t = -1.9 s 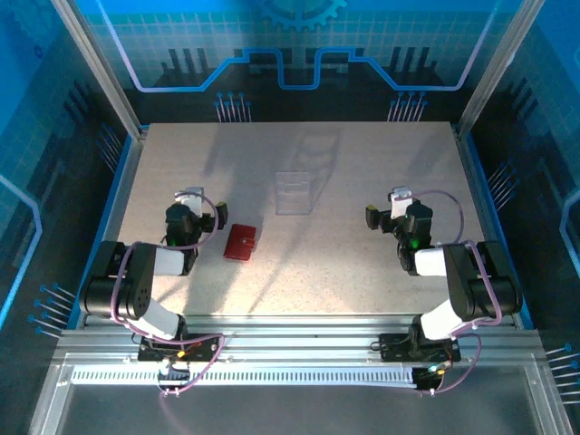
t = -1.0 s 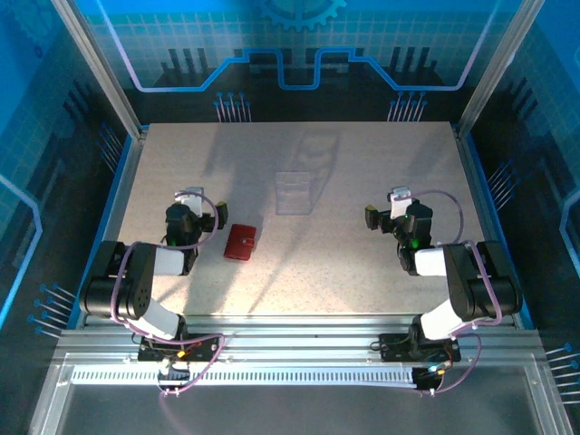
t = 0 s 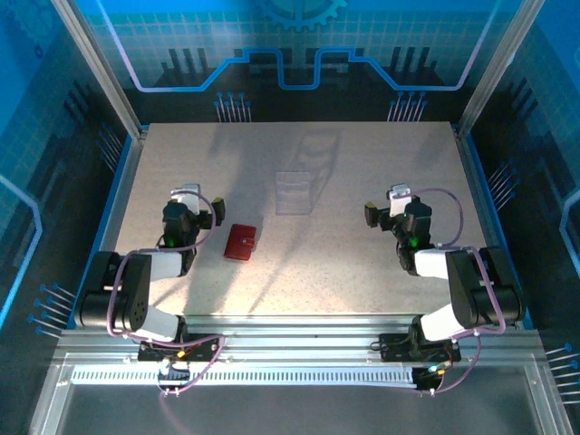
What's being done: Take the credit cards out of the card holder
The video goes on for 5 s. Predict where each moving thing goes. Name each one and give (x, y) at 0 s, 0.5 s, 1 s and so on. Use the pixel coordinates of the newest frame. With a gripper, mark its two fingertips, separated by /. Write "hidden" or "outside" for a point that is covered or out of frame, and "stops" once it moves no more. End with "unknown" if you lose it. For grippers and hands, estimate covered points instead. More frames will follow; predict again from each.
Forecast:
red card holder: (240, 242) (240, 242) (240, 242) (240, 242) (241, 242) (254, 242) (258, 242) (260, 242) (260, 242) (261, 242) (275, 252)
robot's left gripper: (186, 199)/(217, 199) (188, 197)/(220, 194) (210, 220)/(238, 215) (224, 241)/(248, 232) (228, 241)/(249, 233) (241, 245)/(259, 238) (247, 248)/(265, 242) (247, 247)/(262, 242) (246, 247)/(261, 241) (249, 246)/(263, 240) (264, 254)/(279, 249)
robot's right gripper: (371, 204)/(401, 198) (368, 196)/(399, 189) (340, 212)/(368, 206) (325, 222)/(348, 223) (322, 223)/(345, 225) (322, 224)/(343, 226) (313, 236)/(326, 238) (282, 238)/(288, 239) (272, 244)/(278, 244) (271, 246)/(274, 246) (285, 258)/(287, 259)

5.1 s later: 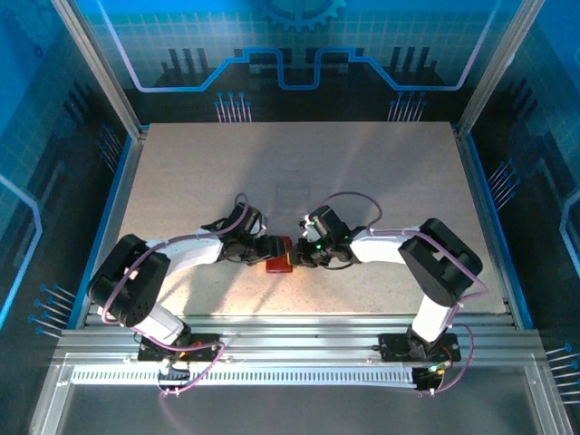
red card holder: (278, 255) (287, 257) (294, 259) stops
robot's left gripper: (268, 258)/(283, 253) (283, 261)/(298, 257) (277, 257)/(295, 254) (281, 254)/(289, 250) (282, 257)/(283, 256) (283, 258)/(284, 257) (283, 258)/(283, 258) (283, 258)/(283, 258) (282, 258)/(282, 258) (281, 259)/(281, 259) (275, 253)/(276, 252)
robot's right gripper: (289, 261)/(292, 261) (305, 267)/(308, 268) (308, 264)/(313, 265) (303, 251)/(309, 252) (298, 252)/(305, 251) (295, 255)/(303, 253) (294, 259)/(303, 256) (298, 258)/(301, 257) (298, 255)/(298, 255) (298, 254)/(298, 254) (302, 259)/(302, 259)

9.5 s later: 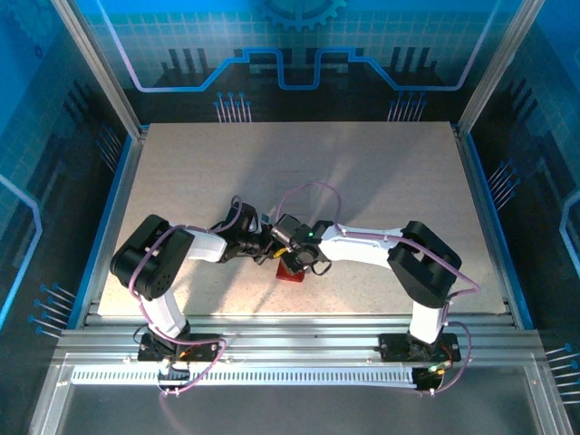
robot's left gripper: (288, 249)/(288, 248) (288, 249)/(288, 249) (288, 249)/(288, 249) (285, 253)/(285, 253) (290, 248)/(291, 248) (296, 258)/(296, 258) (297, 258)/(297, 258) (295, 257)/(296, 257) (290, 248)/(290, 247) (280, 243)/(281, 242) (272, 241)/(273, 240)
robot's right gripper: (292, 265)/(301, 259) (297, 260)/(300, 258) (300, 257)/(301, 257) (315, 251)/(316, 251) (302, 252)/(302, 252) (300, 252)/(300, 252) (304, 251)/(307, 251) (303, 251)/(311, 247) (308, 266)/(310, 258) (307, 263)/(306, 248) (307, 264)/(305, 249)

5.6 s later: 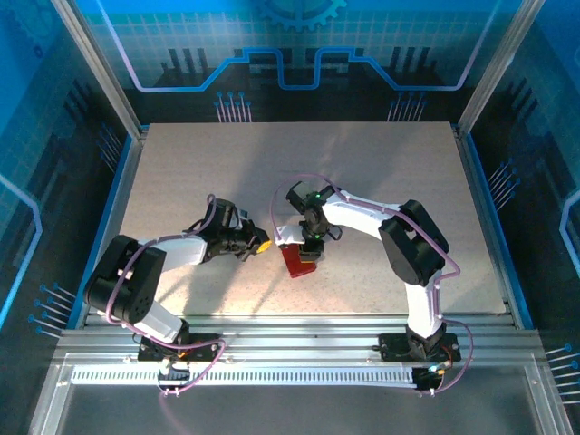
red card holder: (298, 258) (293, 261) (289, 264) (284, 266) (285, 265) (285, 265) (285, 265) (285, 265) (285, 265) (289, 261) (290, 258)
robot's left gripper: (270, 242)/(271, 241) (269, 243)/(270, 242) (275, 246)/(275, 245) (283, 259)/(283, 258) (284, 258)/(284, 257) (284, 256)/(284, 255) (269, 244)/(270, 242) (266, 248)/(267, 246) (267, 245)/(269, 243) (267, 246)/(269, 243) (271, 232)/(273, 230)
robot's right gripper: (304, 259)/(302, 249) (301, 256)/(301, 255) (292, 262)/(292, 262) (289, 259)/(289, 259) (298, 255)/(304, 251) (290, 257)/(309, 255) (286, 261)/(305, 258) (294, 262)/(307, 260) (307, 266)/(313, 266) (308, 262)/(308, 262) (306, 251)/(306, 251)

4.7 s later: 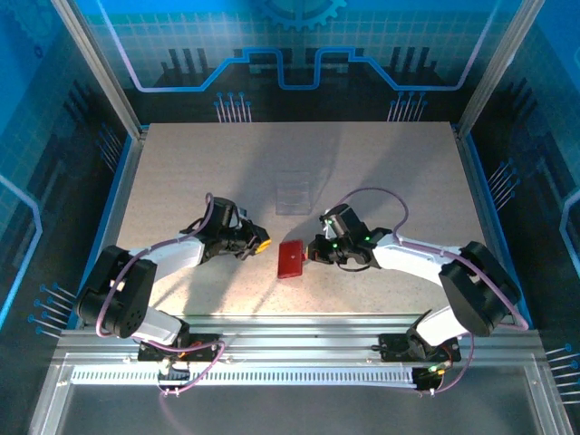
red card holder: (291, 259) (290, 256) (275, 249) (278, 252) (289, 253) (296, 253) (297, 254) stops
robot's left gripper: (268, 243)/(270, 240) (271, 231)/(273, 229) (268, 232)/(270, 229) (277, 241)/(280, 239) (293, 247)/(295, 245) (307, 249)/(309, 247) (310, 253)/(311, 251) (310, 253)/(312, 252) (306, 243)/(308, 242) (283, 251)/(285, 250) (275, 257)/(276, 256)
robot's right gripper: (309, 254)/(309, 254) (298, 246)/(299, 246) (286, 238)/(286, 238) (303, 247)/(303, 247) (322, 247)/(322, 247) (330, 249)/(331, 249) (327, 244)/(338, 246) (312, 245)/(318, 247) (313, 254)/(319, 256) (311, 253)/(316, 255) (310, 259)/(313, 259)

